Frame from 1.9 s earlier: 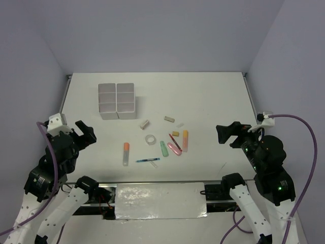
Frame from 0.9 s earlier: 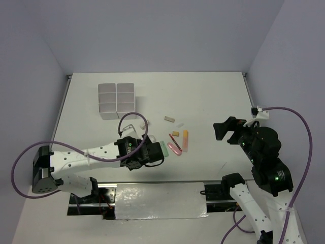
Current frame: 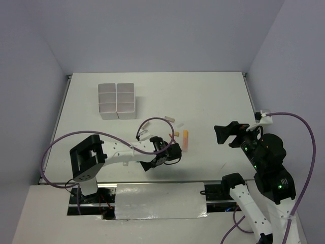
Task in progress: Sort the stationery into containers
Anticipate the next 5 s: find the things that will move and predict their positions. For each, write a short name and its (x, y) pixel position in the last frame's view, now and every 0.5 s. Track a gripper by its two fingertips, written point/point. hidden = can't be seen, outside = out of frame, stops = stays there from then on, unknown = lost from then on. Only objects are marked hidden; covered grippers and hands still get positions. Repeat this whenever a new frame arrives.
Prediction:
blue pen: (148, 160) (148, 160) (148, 160) hidden (148, 160) (148, 160) hidden hidden (150, 158) (147, 156) (141, 152)
clear pen cap: hidden hidden hidden hidden hidden hidden hidden hidden (105, 126) (124, 122) (131, 118)
robot's left gripper: (146, 165)/(158, 158) (146, 168)/(157, 162) (148, 168)/(152, 165) (150, 168)/(151, 168) (142, 163)/(144, 162) (103, 132)/(104, 131) (94, 128)/(95, 127) (92, 130)/(93, 129) (103, 129)/(104, 128) (129, 122)/(129, 122) (131, 119)/(131, 119)
robot's right gripper: (215, 125)/(233, 125) (214, 127)/(231, 126) (214, 127)/(231, 126) (210, 129)/(227, 127) (199, 132)/(212, 128) (157, 167)/(164, 153) (147, 164)/(150, 152) (147, 162)/(147, 161) (149, 159)/(149, 159) (149, 158)/(149, 158) (142, 151)/(142, 151)

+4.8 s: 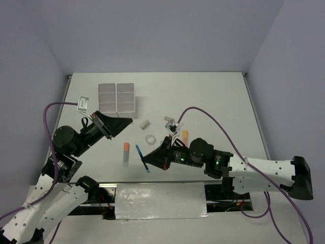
blue pen: (143, 158) (139, 145) (137, 143) (138, 141) (137, 141) (137, 140) (138, 139) (138, 138) (137, 136) stops
robot's right gripper: (143, 158)/(143, 158) (139, 145)/(139, 145) (137, 144)/(137, 144) (138, 141)/(138, 141) (137, 142)/(137, 142) (138, 141)/(138, 141) (138, 140)/(138, 140) (139, 138)/(139, 138) (137, 135)/(137, 135) (138, 134)/(138, 134) (135, 135)/(135, 135)

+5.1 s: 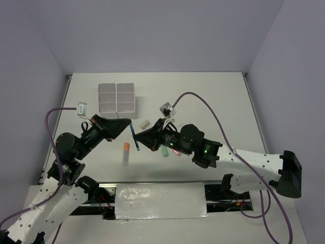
blue pen: (135, 136) (136, 135) (137, 135) (136, 133) (135, 131) (132, 128) (131, 130) (128, 130) (127, 124) hidden hidden
clear pen cap: (130, 120) (131, 121) (132, 121) (131, 120) (130, 118) (127, 115) (125, 117) (122, 117) (121, 112) hidden hidden
robot's left gripper: (131, 120)/(131, 120) (133, 121)/(133, 121) (133, 121)/(134, 121) (132, 119)/(133, 120) (131, 119)/(132, 119) (127, 120)/(135, 123) (126, 123)/(130, 128) (132, 124)/(132, 124) (123, 106)/(123, 106) (118, 82)/(119, 81) (117, 77)/(118, 77)
robot's right gripper: (135, 135)/(135, 135) (136, 135)/(136, 135) (137, 134)/(137, 134) (136, 132)/(136, 132) (135, 132)/(135, 132) (133, 128)/(133, 128) (132, 131)/(132, 131) (129, 131)/(129, 131) (152, 132)/(161, 121) (167, 138)/(175, 125) (162, 142)/(171, 129)

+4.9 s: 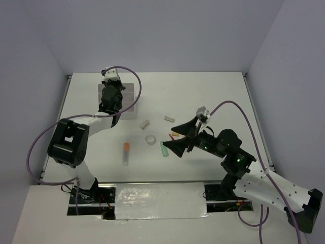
robot's left gripper: (115, 74)/(116, 74) (118, 79)/(120, 78) (110, 79)/(125, 76) (95, 86)/(111, 77) (107, 129)/(122, 125) (121, 133)/(136, 131) (151, 112)/(163, 117) (176, 110)/(184, 116) (177, 121)/(183, 127) stops
robot's right gripper: (164, 142)/(171, 128) (160, 143)/(169, 130) (159, 141)/(168, 129) (164, 133)/(175, 129) (177, 129)/(185, 128) (184, 122)/(193, 122) (195, 118)/(205, 119) (197, 121)/(208, 120) (198, 124)/(209, 122) stops

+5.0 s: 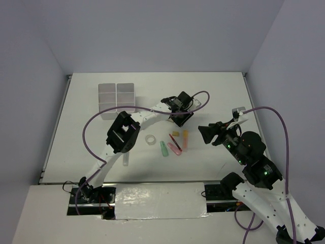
red pen: (175, 142) (175, 142) (175, 142) (175, 142) (175, 142) (175, 142) (175, 142) (175, 142) (173, 139) (169, 134) (154, 144)
clear pen cap: hidden hidden hidden hidden hidden hidden (118, 129) (118, 129) (119, 128) (129, 115) (136, 114)
robot's left gripper: (179, 122)/(182, 126) (178, 122)/(182, 126) (179, 124)/(180, 125) (176, 118)/(177, 119) (146, 92)/(147, 92) (122, 121)/(123, 121) (118, 129)/(119, 129) (118, 129)/(119, 129) (117, 128)/(119, 128) (129, 115)/(130, 115) (137, 110)/(138, 111)
robot's right gripper: (199, 126)/(209, 124) (198, 127)/(208, 124) (198, 127)/(208, 124) (200, 124)/(208, 122) (182, 132)/(188, 130) (172, 135)/(178, 132) (173, 141)/(178, 138) (172, 142)/(174, 141) (171, 136)/(172, 136) (167, 131)/(168, 130) (150, 146)/(151, 145)

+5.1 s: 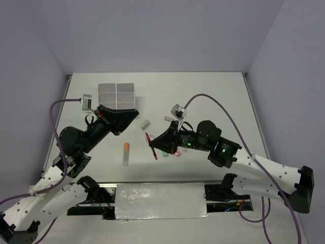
red pen: (151, 146) (146, 140) (144, 136) (143, 135) (142, 134) (141, 134) (143, 133) (144, 132) (142, 132) (142, 132) (141, 130)
robot's left gripper: (137, 110)/(137, 111) (135, 111)/(135, 112) (136, 111)/(136, 111) (136, 113)/(137, 113) (136, 114)/(136, 114) (136, 115)/(136, 116) (137, 116)/(138, 116) (138, 119)/(138, 119) (137, 117)/(138, 118) (136, 119)/(137, 119) (136, 120)/(140, 125)
robot's right gripper: (150, 143)/(150, 143) (144, 136)/(144, 136) (141, 135)/(142, 134) (141, 133)/(141, 132) (140, 132)/(141, 131) (139, 131)/(139, 130) (140, 130)/(141, 129) (143, 131)/(144, 130) (141, 130)/(141, 129) (141, 131)/(141, 130) (140, 128)/(140, 127)

